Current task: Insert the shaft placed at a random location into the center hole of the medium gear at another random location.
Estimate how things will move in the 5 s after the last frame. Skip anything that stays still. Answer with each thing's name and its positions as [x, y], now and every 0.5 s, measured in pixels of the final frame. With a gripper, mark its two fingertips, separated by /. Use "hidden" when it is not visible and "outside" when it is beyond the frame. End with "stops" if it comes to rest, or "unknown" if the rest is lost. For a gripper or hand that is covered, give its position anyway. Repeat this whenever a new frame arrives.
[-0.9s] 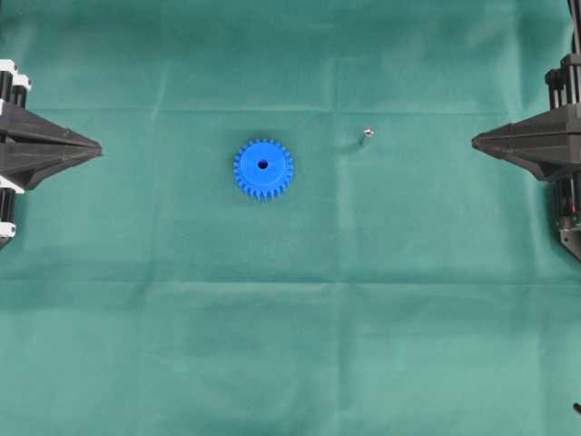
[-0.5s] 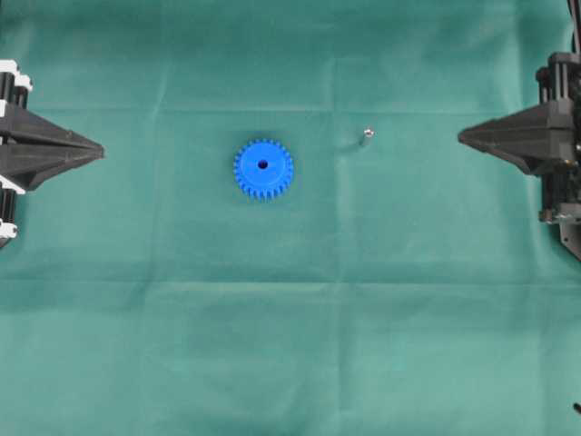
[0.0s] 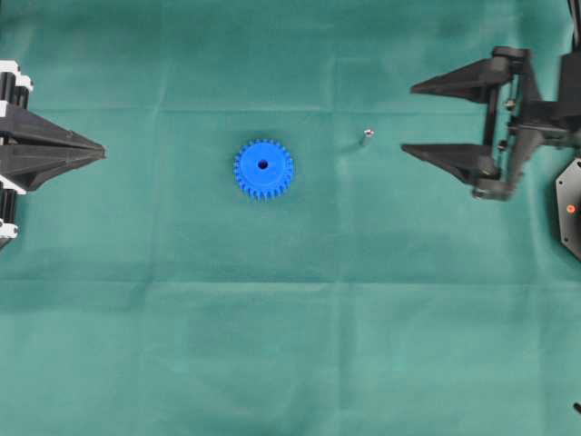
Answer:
small metal shaft: [366, 138] [366, 138] [366, 138] [366, 138] [367, 133] [369, 129] [354, 131] [301, 141] [266, 149] [260, 150] [260, 151]
robot's right gripper: [400, 148]/[408, 85] [362, 146]/[374, 97] [354, 151]/[367, 105] [358, 140]/[364, 116] [360, 133]/[362, 126] [365, 122]/[367, 114] [356, 122]/[358, 114] [291, 137]/[293, 129] [252, 145]/[253, 137] [249, 146]/[250, 138] [250, 150]/[251, 143]

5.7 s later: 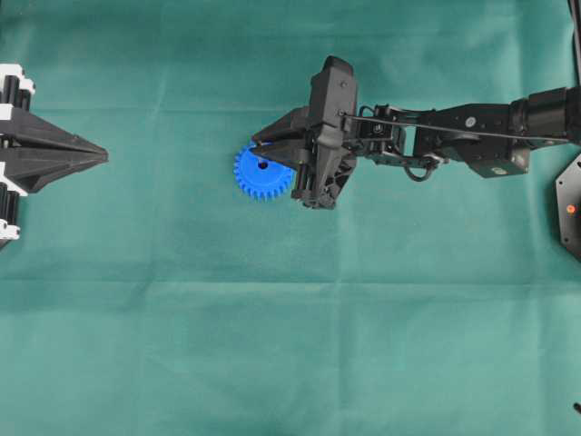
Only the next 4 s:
small metal shaft: [260, 152] [260, 154] [262, 159] [263, 162] stops
robot's right gripper: [247, 147]/[249, 139] [248, 150]/[250, 143] [251, 156]/[252, 148] [253, 160]/[255, 153] [252, 162]/[253, 155] [248, 186]/[257, 135] [248, 178]/[257, 127] [256, 172]/[264, 118] unknown

